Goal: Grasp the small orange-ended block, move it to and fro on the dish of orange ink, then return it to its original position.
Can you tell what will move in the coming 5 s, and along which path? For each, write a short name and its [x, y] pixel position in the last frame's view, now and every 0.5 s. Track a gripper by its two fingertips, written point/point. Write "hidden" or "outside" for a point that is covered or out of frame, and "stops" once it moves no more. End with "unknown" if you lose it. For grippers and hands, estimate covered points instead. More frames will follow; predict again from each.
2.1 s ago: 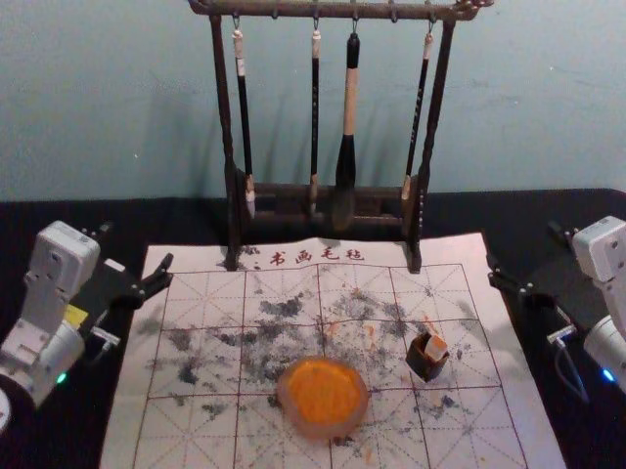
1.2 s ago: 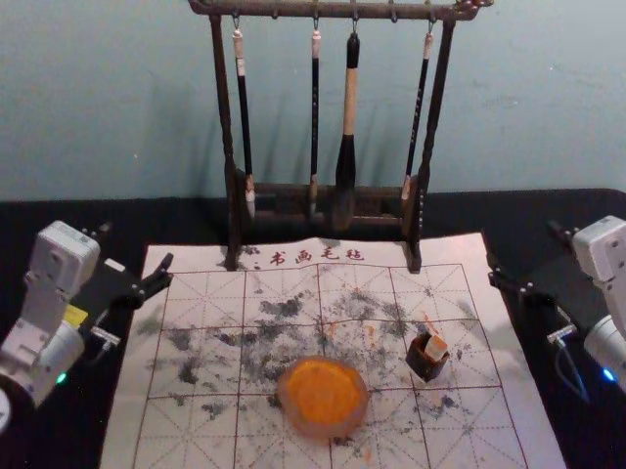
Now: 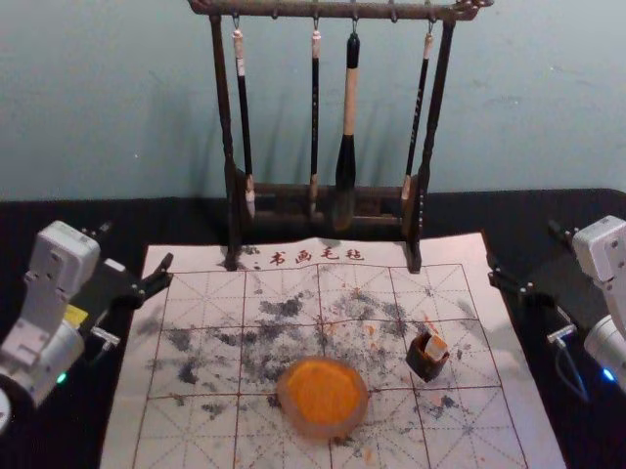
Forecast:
robot's right gripper: [493, 254]/[549, 224] [493, 252]/[549, 221] [469, 273]/[522, 230] [428, 331]/[472, 280] [416, 361]/[456, 311] [414, 370]/[454, 324] [413, 368]/[453, 324] [413, 368]/[453, 325] [414, 365]/[449, 327] [424, 354]/[441, 336] [433, 349]/[437, 344]

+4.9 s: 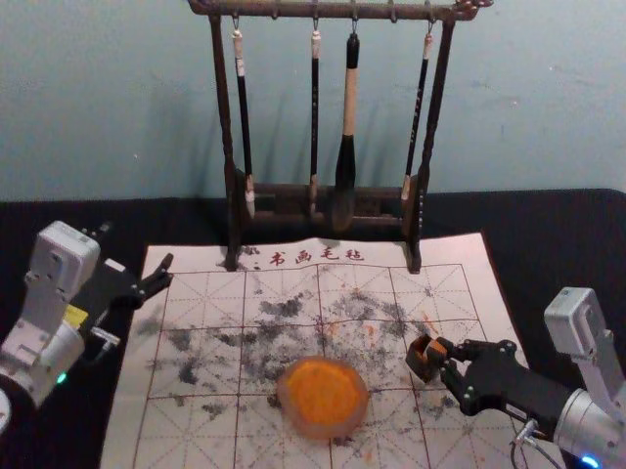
small orange-ended block: [430, 356] [430, 356] [433, 351] [443, 319] [413, 299] [373, 327] [349, 365] [336, 386] [326, 390] [318, 389] [315, 379]
robot's right gripper: [433, 349]/[437, 344] [433, 349]/[437, 344] [437, 343]/[441, 338] [448, 312]/[452, 307] [423, 282]/[428, 277] [371, 319]/[375, 313] [349, 358]/[352, 351] [334, 378]/[336, 371] [324, 383]/[326, 376] [315, 382]/[318, 375] [311, 370]/[314, 364]

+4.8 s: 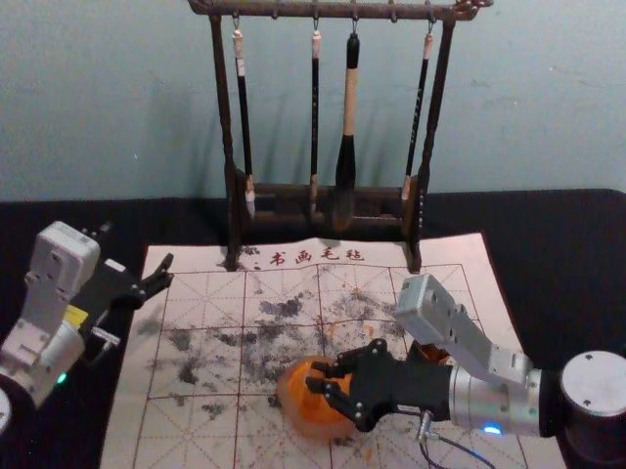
small orange-ended block: [312, 387] [319, 368] [346, 366] [343, 385] [337, 398] [327, 383] [339, 374] [344, 378] [337, 388] [331, 392] [332, 381]
robot's right gripper: [310, 377]/[313, 370] [319, 359]/[322, 352] [347, 356]/[350, 350] [348, 381]/[351, 374] [335, 394]/[337, 387] [323, 375]/[325, 368] [338, 363]/[340, 356] [362, 377]/[364, 370] [346, 398]/[348, 390] [328, 386]/[329, 379] [335, 368]/[337, 361]

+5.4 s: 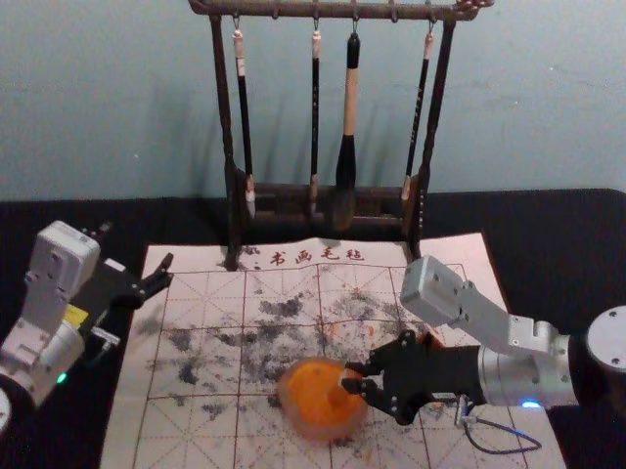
small orange-ended block: [344, 387] [332, 400] [323, 388] [336, 379] [340, 385] [351, 358] [383, 331] [413, 332] [442, 334] [443, 342] [436, 351]
robot's right gripper: [346, 380]/[348, 372] [331, 398]/[332, 390] [320, 379]/[322, 372] [340, 370]/[342, 362] [341, 384]/[343, 376] [348, 352]/[350, 345] [401, 306]/[404, 300] [449, 313]/[452, 306] [454, 322]/[457, 317] [447, 335]/[450, 329] [438, 344]/[441, 338]

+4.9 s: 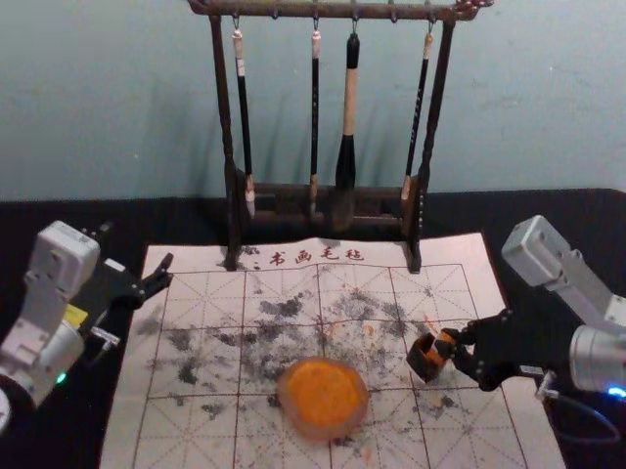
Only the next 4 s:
robot's right gripper: [440, 342]/[444, 336] [435, 344]/[438, 338] [435, 344]/[439, 338] [425, 356]/[443, 326] [420, 336]/[453, 286] [484, 259]/[540, 220] [524, 291]/[583, 260] stops

